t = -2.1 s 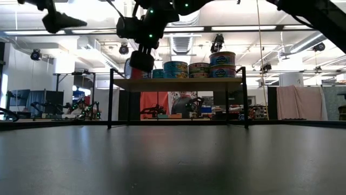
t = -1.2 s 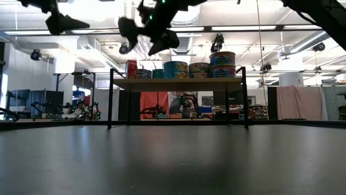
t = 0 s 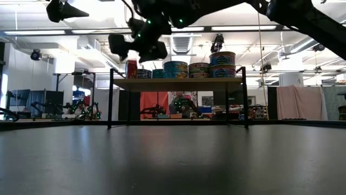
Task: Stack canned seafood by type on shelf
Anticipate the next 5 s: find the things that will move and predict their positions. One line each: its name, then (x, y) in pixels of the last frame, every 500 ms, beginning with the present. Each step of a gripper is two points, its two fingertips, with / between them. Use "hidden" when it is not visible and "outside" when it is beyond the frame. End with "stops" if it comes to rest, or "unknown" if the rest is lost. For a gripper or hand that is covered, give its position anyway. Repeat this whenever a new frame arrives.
red seafood can: (131, 70) (131, 70) (130, 51) (131, 56) (130, 63) (130, 69) (134, 72) (138, 75) stops
left gripper: (89, 15)/(91, 0) (87, 19)/(88, 0) (76, 15)/(77, 0) (67, 22)/(68, 0) (58, 23)/(62, 0) (50, 23)/(55, 0) (54, 29)/(57, 0) (55, 37)/(59, 2) (52, 49)/(63, 11) outside outside
right gripper: (121, 61)/(139, 63) (124, 69)/(138, 69) (126, 47)/(136, 48) (130, 61)/(135, 53) (126, 68)/(133, 60) (123, 74)/(132, 66) (119, 60)/(133, 55) (121, 47)/(139, 43) (147, 35)/(165, 29) (167, 19)/(182, 15) outside

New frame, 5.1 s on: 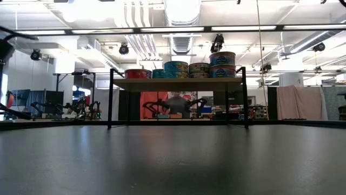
red can with white nutrition label: hidden hidden (35, 130) (33, 130) (29, 130) (25, 130) (32, 131) (37, 132) (60, 127) (82, 73) (108, 25)
left gripper: outside outside (61, 66)/(74, 44) outside outside (0, 135)/(34, 127) (0, 136)/(45, 127) (0, 139)/(52, 129) (44, 135)/(70, 123) (74, 76)/(89, 67) (100, 25)/(114, 20)
right gripper: outside outside outside (162, 32)/(170, 32) (120, 73)/(138, 68) (77, 113)/(106, 103) (67, 139)/(99, 124) (54, 151)/(93, 136) (73, 145)/(107, 127) outside outside

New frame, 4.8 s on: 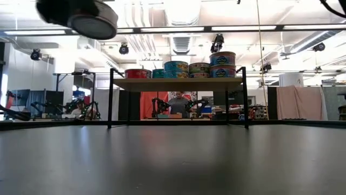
red can with white nutrition label: (94, 21) (121, 36) (133, 57) (132, 59) (132, 61) (132, 62) (133, 63) (135, 64) stops
left gripper: (81, 19)/(99, 13) (117, 36)/(125, 31) (135, 58)/(132, 53) (135, 60)/(132, 55) (136, 62)/(132, 56) (134, 61)/(130, 54) (124, 49)/(123, 39) (114, 37)/(115, 24) (106, 27)/(110, 11) (106, 24)/(113, 3) (97, 26)/(98, 0)
right gripper: outside outside (124, 37)/(135, 44) (127, 44)/(137, 49) (129, 51)/(140, 54) (131, 54)/(143, 57) (132, 44)/(151, 48) (132, 33)/(159, 39) (132, 25)/(166, 31) outside outside

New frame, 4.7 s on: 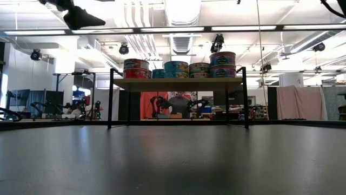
left gripper: (105, 23)/(115, 0) (90, 29)/(83, 0) (83, 29)/(66, 1) (82, 30)/(58, 6) (80, 31)/(50, 10) (82, 43)/(53, 31) (83, 49)/(55, 41) stops
right gripper: outside (182, 16)/(188, 6) (219, 27)/(245, 6) (253, 36)/(282, 17) (287, 45)/(319, 28) (290, 52)/(320, 40) (289, 54)/(319, 43) stops

